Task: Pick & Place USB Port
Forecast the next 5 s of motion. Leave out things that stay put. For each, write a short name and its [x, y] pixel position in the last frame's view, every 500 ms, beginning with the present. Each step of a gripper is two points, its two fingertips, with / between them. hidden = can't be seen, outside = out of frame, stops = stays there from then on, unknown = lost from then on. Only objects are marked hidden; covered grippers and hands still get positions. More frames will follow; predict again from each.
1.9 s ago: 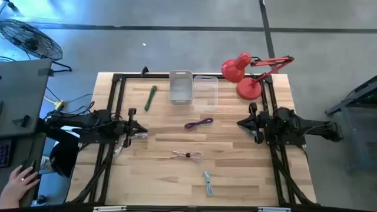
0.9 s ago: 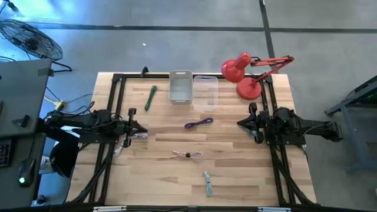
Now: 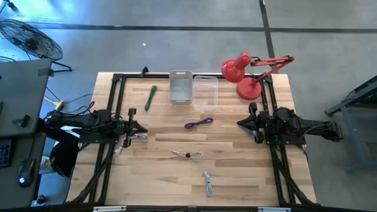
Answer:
robot's left gripper: [148, 132]/[148, 132] [148, 132]/[148, 132] [148, 132]/[148, 132] [149, 129]/[149, 129] [149, 127]/[149, 127] [150, 129]/[150, 129] [152, 129]/[152, 129] [152, 129]/[152, 130] [152, 127]/[152, 127] stops
robot's right gripper: [237, 123]/[237, 123] [237, 123]/[237, 123] [238, 123]/[238, 123] [240, 115]/[240, 115] [239, 110]/[239, 105] [246, 108]/[249, 102] [246, 122]/[248, 117] [246, 126]/[249, 119] [246, 128]/[251, 122] [247, 133]/[252, 127] [246, 133]/[249, 129]

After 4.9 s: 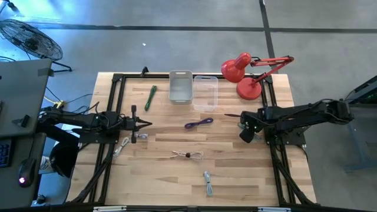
teal bundled cable: [249, 131] [236, 127] [220, 118] [204, 96] [194, 97] [186, 99] [186, 100] [184, 102] [183, 105] [180, 102] [174, 95]
robot's left gripper: [152, 124]/[152, 125] [152, 124]/[152, 125] [152, 121]/[152, 121] [151, 115]/[151, 115] [150, 114]/[150, 114] [149, 112]/[150, 112] [147, 107]/[149, 114] [156, 108]/[158, 116] [176, 106]/[176, 115] [180, 106]/[180, 114] [180, 108]/[180, 108]
robot's right gripper: [245, 134]/[249, 129] [240, 127]/[241, 126] [215, 117]/[215, 117] [200, 96]/[200, 95] [185, 97]/[186, 96] [185, 99]/[185, 98] [185, 101]/[185, 100] [183, 103]/[183, 101] [183, 107]/[183, 106] [183, 107]/[183, 106] [183, 107]/[183, 102]

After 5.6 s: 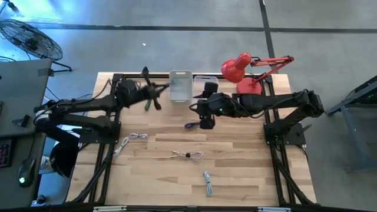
teal bundled cable: [167, 86] [172, 86] [174, 87] stops
robot's left gripper: [169, 84]/[169, 84] [172, 83]/[172, 83] [176, 85]/[176, 86] [175, 80]/[176, 85] [177, 74]/[179, 81] [177, 85]/[175, 92] [165, 101]/[163, 109] [166, 105]/[164, 113] [163, 107]/[161, 114] [160, 111]/[157, 118] [158, 113]/[155, 120]
robot's right gripper: [192, 109]/[194, 99] [195, 110]/[197, 101] [195, 111]/[197, 102] [195, 113]/[197, 103] [196, 114]/[197, 104] [204, 125]/[203, 115] [207, 135]/[206, 126] [213, 153]/[210, 145] [209, 165]/[209, 157] [205, 176]/[207, 169] [204, 177]/[209, 171]

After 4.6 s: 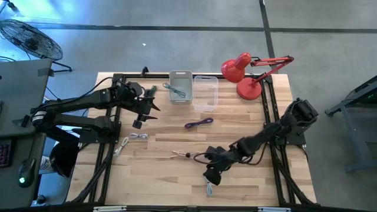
robot's right gripper: [204, 175]/[207, 168] [204, 178]/[208, 172] [206, 179]/[211, 174] [202, 184]/[205, 178] [193, 186]/[193, 174] [192, 187]/[192, 175] [201, 182]/[206, 174] [205, 187]/[211, 181] [205, 184]/[210, 180] [202, 186]/[206, 182] [206, 185]/[212, 179]

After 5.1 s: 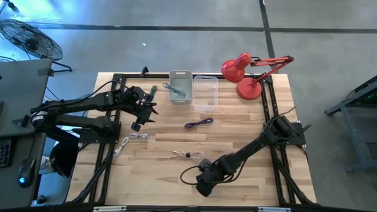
light blue bundled cable: [208, 183] [208, 183] [210, 181] hidden hidden [204, 90] [205, 91] [203, 92] stops
robot's left gripper: [158, 115]/[155, 121] [158, 114]/[155, 121] [158, 115]/[155, 121] [163, 111]/[160, 118] [165, 107]/[162, 114] [164, 103]/[163, 110] stops
robot's right gripper: [207, 185]/[212, 179] [206, 184]/[211, 178] [209, 176]/[210, 176] [206, 153]/[207, 152] [202, 104]/[203, 103] [206, 85]/[206, 84] [205, 87]/[205, 86] [202, 90]/[202, 89] stops

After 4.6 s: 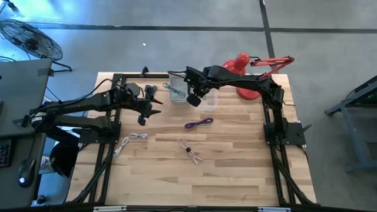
light blue bundled cable: [201, 94] [202, 94] [204, 94] [204, 95] [205, 98] stops
robot's right gripper: [199, 92]/[199, 91] [201, 91]/[202, 90] [202, 91]/[203, 90] [202, 91]/[204, 89] [202, 92]/[205, 89] [186, 110]/[188, 107] [194, 129]/[194, 125] [201, 128]/[201, 121] [201, 130]/[202, 122] [199, 127]/[199, 119] [199, 127]/[199, 119]

